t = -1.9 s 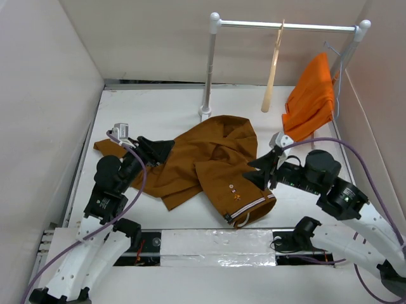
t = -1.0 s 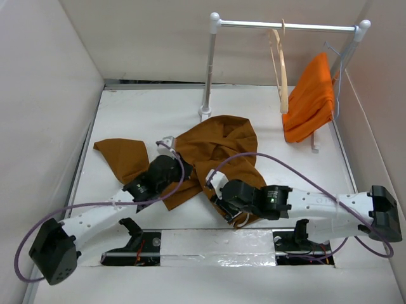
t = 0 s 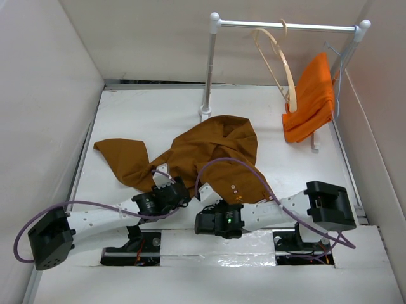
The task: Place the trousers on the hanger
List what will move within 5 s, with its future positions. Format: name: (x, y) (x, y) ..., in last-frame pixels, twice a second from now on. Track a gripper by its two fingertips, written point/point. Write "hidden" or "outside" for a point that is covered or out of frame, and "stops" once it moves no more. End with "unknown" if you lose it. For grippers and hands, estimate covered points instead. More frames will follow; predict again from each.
brown trousers: (202, 165) (200, 162) (213, 163) (219, 161) (220, 161) (219, 161) (203, 156) (211, 156) (220, 158) (222, 158) (224, 154)
robot's left gripper: (174, 196)/(188, 192) (180, 193)/(182, 192) (172, 179)/(174, 178) (183, 154)/(187, 153) (163, 191)/(170, 184) (164, 200)/(171, 193) (127, 144)/(128, 142) (120, 108)/(123, 106) (157, 117)/(175, 111) (167, 188)/(186, 183) (168, 184)/(182, 179)
robot's right gripper: (224, 207)/(224, 207) (248, 180)/(248, 180) (300, 149)/(300, 149) (315, 137)/(315, 137) (313, 139)/(313, 139) (304, 138)/(304, 138) (294, 142)/(294, 142) (304, 146)/(304, 146) (287, 135)/(287, 135) (288, 130)/(288, 130) (292, 128)/(292, 128)

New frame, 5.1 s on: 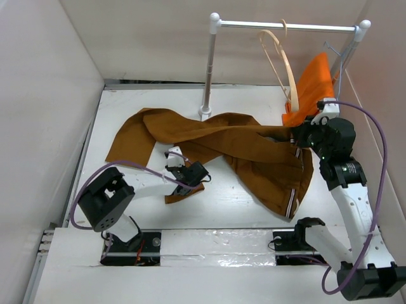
brown trousers: (224, 153) (227, 155) (235, 168) (233, 174) (228, 176) (226, 177) (226, 177) (226, 177) (226, 175) (227, 175) (223, 173)
wooden hanger: (281, 65) (276, 66) (277, 67) (275, 67) (272, 67) (274, 67) (271, 67) (267, 66) (270, 66) (268, 65) (265, 64)
robot's left gripper: (174, 180)/(178, 179) (156, 159)/(158, 158) (94, 154)/(96, 152) (122, 163)/(125, 162) (118, 171)/(135, 167) (155, 149)/(159, 148) (115, 165)/(120, 157) (116, 177)/(121, 165) (118, 166)/(119, 164) (112, 148)/(112, 146) (89, 116)/(91, 114)
robot's right gripper: (293, 127)/(293, 127) (304, 126)/(304, 126) (330, 126)/(330, 126) (326, 131)/(326, 131) (309, 117)/(316, 119) (240, 165)/(240, 165) (233, 165)/(233, 165) (230, 167)/(230, 167) stops

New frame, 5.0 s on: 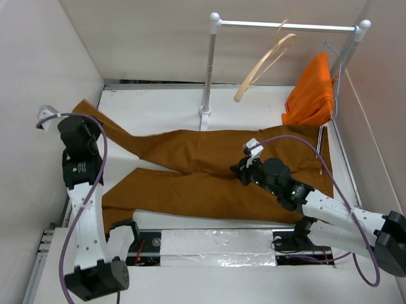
robot's left gripper: (92, 119)/(93, 116) (94, 112)/(95, 109) (107, 103)/(109, 101) (105, 118)/(109, 112) (133, 151)/(139, 145) (150, 148)/(153, 145) (120, 126)/(126, 122) (121, 144)/(128, 141) (141, 152)/(147, 149) (148, 173)/(155, 167) (144, 181)/(151, 172)
robot's right gripper: (230, 167)/(230, 167) (234, 164)/(234, 164) (233, 162)/(233, 162) (224, 168)/(224, 168) (222, 170)/(227, 166) (214, 179)/(214, 179) (147, 210)/(151, 198) (150, 201)/(150, 201) (185, 160)/(185, 160) (225, 190)/(225, 190) (229, 189)/(229, 189)

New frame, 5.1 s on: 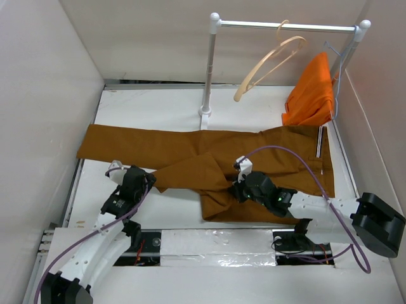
brown trousers: (228, 168) (228, 168) (228, 168) (225, 166) (219, 171) (216, 169) (212, 165) (209, 164) stops
orange garment on blue wire hanger: (311, 96) (311, 96) (311, 96) (311, 96) (311, 96) (313, 94) (316, 89) stops
robot's left gripper: (144, 185)/(152, 176) (146, 189)/(151, 181) (144, 182)/(145, 180) (94, 129)/(95, 127) (78, 151)/(80, 149) (77, 155)/(80, 154) (88, 155)/(90, 154) (98, 158)/(100, 158) (101, 158)/(103, 157) (105, 158)/(107, 157) (105, 158)/(107, 158)
robot's right gripper: (228, 189)/(228, 189) (231, 185)/(231, 185) (231, 186)/(231, 186) (227, 181)/(235, 176) (293, 157)/(300, 161) (279, 157)/(285, 162) (275, 139)/(287, 148) (305, 172)/(306, 173) (289, 159)/(293, 162) (314, 168)/(323, 179) (309, 175)/(315, 183)

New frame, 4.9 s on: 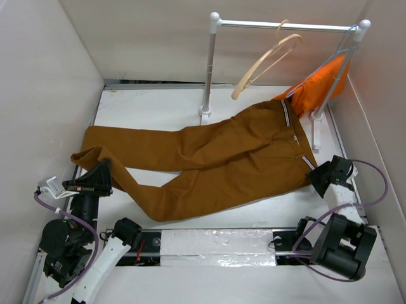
brown trousers: (206, 161) (217, 170) (222, 178) (216, 183) (219, 175) (227, 173) (226, 170) (225, 165) (222, 158) (221, 155) (220, 154)
orange garment on blue wire hanger: (317, 87) (316, 90) (312, 94) (309, 97) stops
robot's left gripper: (105, 158)/(107, 158) (102, 158)/(104, 158) (85, 161)/(87, 160) (65, 166)/(66, 164) (74, 153)/(76, 152) (131, 140)/(134, 139) (96, 136)/(98, 134) (86, 149)/(88, 147) (84, 150)/(85, 148) (91, 135)/(93, 133) (87, 145)/(99, 132)
robot's right gripper: (309, 177)/(316, 188) (328, 175)/(328, 175) (358, 184)/(358, 184) (360, 183)/(360, 183) (350, 151)/(350, 151) (341, 145)/(341, 145) (335, 143)/(335, 143) (336, 136)/(336, 136) (335, 127)/(335, 127) (331, 125)/(334, 127) (315, 122)/(326, 138)

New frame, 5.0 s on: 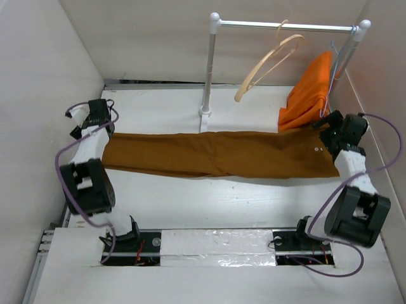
brown trousers: (219, 154) (220, 154) (221, 155) (221, 155) (220, 156) (216, 164) (212, 168) (212, 168) (212, 168) (193, 173) (178, 169)
robot's left gripper: (88, 147)/(99, 134) (103, 177)/(112, 161) (109, 176)/(115, 162) (111, 171)/(113, 167) (111, 170)/(112, 168) (98, 174)/(99, 172) (103, 164)/(112, 154) (161, 144)/(163, 143) (188, 168)/(189, 168) (190, 183)/(192, 183) (193, 186)/(195, 185)
robot's right gripper: (314, 124)/(325, 140) (301, 145)/(310, 154) (304, 161)/(312, 173) (312, 160)/(323, 174) (309, 172)/(312, 176) (310, 175)/(310, 175) (302, 179)/(314, 194) (318, 178)/(327, 197) (331, 176)/(331, 176) (285, 158)/(285, 158) (249, 146)/(249, 146)

